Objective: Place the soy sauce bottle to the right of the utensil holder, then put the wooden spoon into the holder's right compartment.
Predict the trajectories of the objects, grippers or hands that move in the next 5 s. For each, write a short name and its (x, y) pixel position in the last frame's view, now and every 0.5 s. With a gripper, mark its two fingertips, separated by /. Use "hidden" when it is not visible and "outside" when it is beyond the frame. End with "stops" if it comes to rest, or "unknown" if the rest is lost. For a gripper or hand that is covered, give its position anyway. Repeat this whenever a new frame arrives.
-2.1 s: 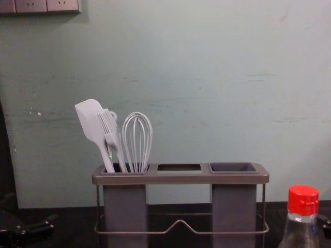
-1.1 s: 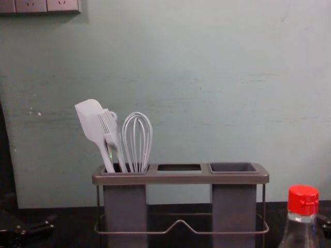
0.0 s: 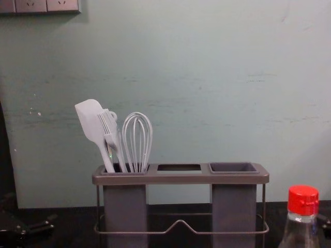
soy sauce bottle with red cap: (300, 240) (300, 240) (300, 240) (300, 240) (300, 240) (300, 240) (300, 240) (300, 240) (300, 240) (301, 240) (303, 234)
robot's right gripper: (320, 221)/outside (320, 221)/outside (320, 221)/outside (320, 221)/outside outside outside outside (284, 213)/(313, 189) (271, 215)/(302, 191) (272, 208)/(297, 191) (280, 204)/(293, 196)

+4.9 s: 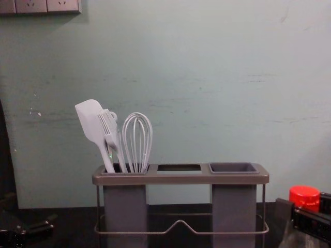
soy sauce bottle with red cap: (301, 240) (313, 209) (318, 193) (313, 200) (302, 205) (294, 207) (291, 209) (288, 212) stops
robot's right gripper: (278, 207)/(292, 199) (296, 152)/(308, 145) (309, 136)/(320, 130) (303, 149)/(315, 144) (287, 159)/(299, 156) (281, 164)/(294, 161) (276, 164)/(289, 162) (278, 138)/(308, 133) (266, 185)/(298, 167) outside/(272, 234) outside/(261, 243)

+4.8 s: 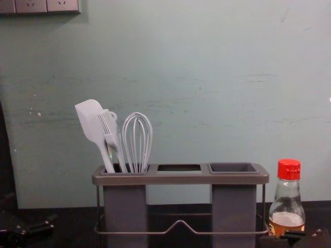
wooden spoon: hidden hidden hidden hidden hidden hidden hidden hidden (223, 243) (236, 226) (257, 199)
robot's right gripper: outside/(263, 245) outside/(260, 238) outside/(260, 239) outside outside outside outside outside outside (208, 197)/(242, 170) (224, 142)/(263, 118)

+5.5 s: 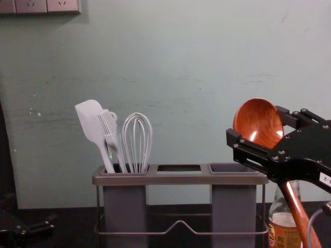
wooden spoon: (277, 171) (284, 172) (246, 120) (216, 87) (212, 95) (223, 122) (227, 147) (227, 169) (222, 172) stops
robot's right gripper: (231, 136)/(273, 113) (236, 136)/(278, 113) (215, 66)/(256, 47) (175, 45)/(211, 29) (180, 59)/(215, 43) (190, 88)/(225, 72) (194, 110)/(229, 94) (194, 97)/(237, 80) (217, 88)/(264, 71) (287, 90)/outside (327, 164)/outside

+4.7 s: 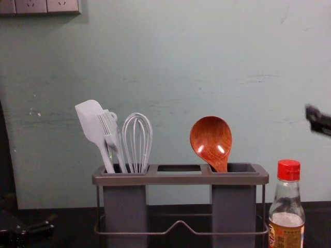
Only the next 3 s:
robot's right gripper: (308, 110)/outside outside (317, 211)/outside stops

